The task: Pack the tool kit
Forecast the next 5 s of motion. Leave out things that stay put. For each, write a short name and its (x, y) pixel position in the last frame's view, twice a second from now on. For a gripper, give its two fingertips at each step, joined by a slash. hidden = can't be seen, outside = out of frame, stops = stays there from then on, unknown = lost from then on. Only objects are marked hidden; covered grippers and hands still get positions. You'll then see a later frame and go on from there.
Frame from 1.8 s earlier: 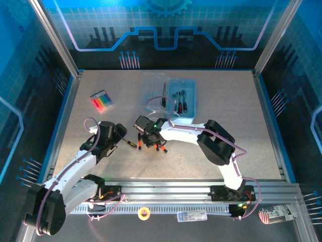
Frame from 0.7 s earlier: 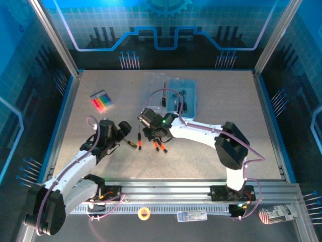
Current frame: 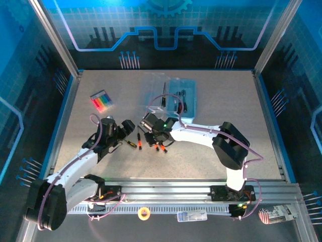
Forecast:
black and yellow screwdriver: (147, 136) (145, 139) (145, 139) (144, 138) (147, 127) (159, 101) (168, 93) (171, 94) (170, 95) (168, 97) (168, 98)
robot's left gripper: (120, 135)/(132, 125) (120, 134)/(131, 124) (119, 134)/(130, 124) (118, 135)/(130, 125) (115, 133)/(127, 123) (118, 130)/(130, 121) (134, 126)/(147, 120) (135, 127)/(148, 120) (134, 128)/(147, 122) (128, 129)/(143, 122) (114, 142)/(129, 131)
robot's right gripper: (151, 139)/(153, 138) (146, 147)/(148, 146) (144, 145)/(148, 143) (146, 144)/(148, 143) (148, 137)/(150, 136) (161, 110)/(163, 109) (175, 97)/(177, 98) (170, 99)/(171, 99) (167, 100)/(170, 101) (166, 97)/(171, 99) (171, 106)/(177, 107)

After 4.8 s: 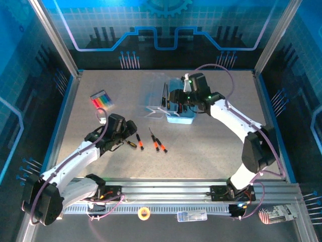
black and yellow screwdriver: (127, 142) (127, 142) (127, 142) (127, 137) (128, 132) (128, 127) (139, 119) (141, 117) (140, 115) (147, 109) (157, 101)
robot's left gripper: (117, 136)/(132, 127) (119, 143)/(126, 137) (126, 145)/(131, 140) (129, 142)/(132, 139) (130, 141)/(131, 140) (129, 131)/(130, 130) (141, 126)/(142, 125) (144, 125)/(145, 124) (144, 125)/(146, 123) (132, 123)/(144, 114) (117, 123)/(130, 113)
robot's right gripper: (170, 97)/(176, 98) (176, 115)/(181, 115) (177, 112)/(181, 113) (177, 112)/(181, 113) (177, 112)/(181, 112) (172, 113)/(177, 113) (147, 132)/(154, 129) (145, 131)/(150, 130) (146, 130)/(148, 130) (149, 130)/(150, 130) (163, 116)/(165, 115)

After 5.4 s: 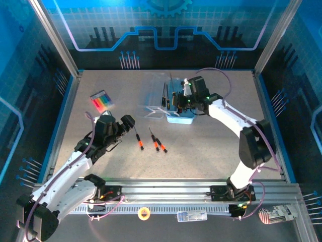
black and yellow screwdriver: (173, 90) (173, 93) (171, 94) stops
orange and black precision screwdriver: (139, 139) (139, 139) (139, 139) (139, 139) (139, 139) (139, 139) (139, 139) (138, 139) (136, 140) (135, 138) (139, 121)
robot's left gripper: (119, 131)/(131, 120) (120, 131)/(132, 120) (120, 130)/(132, 119) (120, 130)/(132, 119) (120, 130)/(132, 119) (121, 131)/(133, 121) (126, 140)/(136, 134) (134, 138)/(141, 136) (135, 139)/(137, 139) (134, 139)/(135, 139) (137, 119)/(138, 119)
robot's right gripper: (174, 102)/(176, 102) (172, 104)/(174, 104) (171, 102)/(174, 103) (170, 102)/(173, 103) (172, 103)/(175, 104) (172, 98)/(176, 99) (177, 108)/(181, 108) (180, 121)/(185, 121) (181, 122)/(186, 122) (181, 122)/(187, 122) (184, 124)/(190, 124)

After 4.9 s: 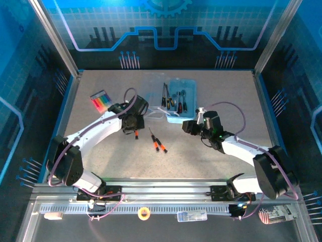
orange and black precision screwdriver: (136, 127) (151, 97) (157, 91) (157, 93) (156, 95) (153, 95) stops
robot's left gripper: (135, 126)/(136, 126) (151, 96)/(152, 96) (157, 90)/(157, 90) (157, 95)/(158, 95) (155, 93)/(161, 94) (145, 91)/(155, 91) (141, 132)/(150, 132) (147, 138)/(155, 138) stops
robot's right gripper: (183, 123)/(189, 124) (185, 122)/(192, 122) (186, 122)/(192, 122) (186, 122)/(192, 123) (186, 122)/(192, 123) (185, 122)/(191, 123) (174, 128)/(181, 126) stops

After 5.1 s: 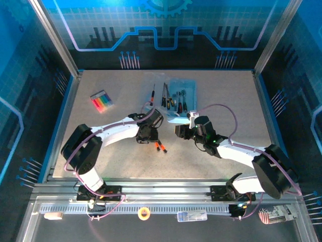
orange and black precision screwdriver: (154, 140) (154, 140) (154, 140) (154, 140) (154, 140) (153, 140) (150, 140) (148, 139) (144, 133) (146, 111) (154, 98)
robot's left gripper: (147, 140)/(154, 139) (150, 138)/(156, 138) (150, 139)/(156, 139) (149, 140)/(155, 140) (152, 139)/(158, 138) (151, 142)/(157, 141) (149, 143)/(153, 143) (149, 143)/(151, 143) (143, 139)/(144, 139) (148, 106)/(148, 106) (160, 92)/(160, 92)

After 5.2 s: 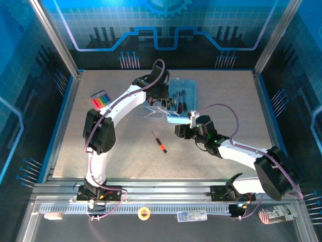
robot's left gripper: (160, 93)/(160, 93) (156, 95)/(157, 96) (153, 91)/(159, 92) (142, 114)/(151, 114) (150, 146)/(161, 146) (154, 148)/(163, 147) (154, 145)/(161, 144) (152, 145)/(157, 146) (153, 144)/(157, 144) (156, 141)/(158, 141) (153, 142)/(155, 142)

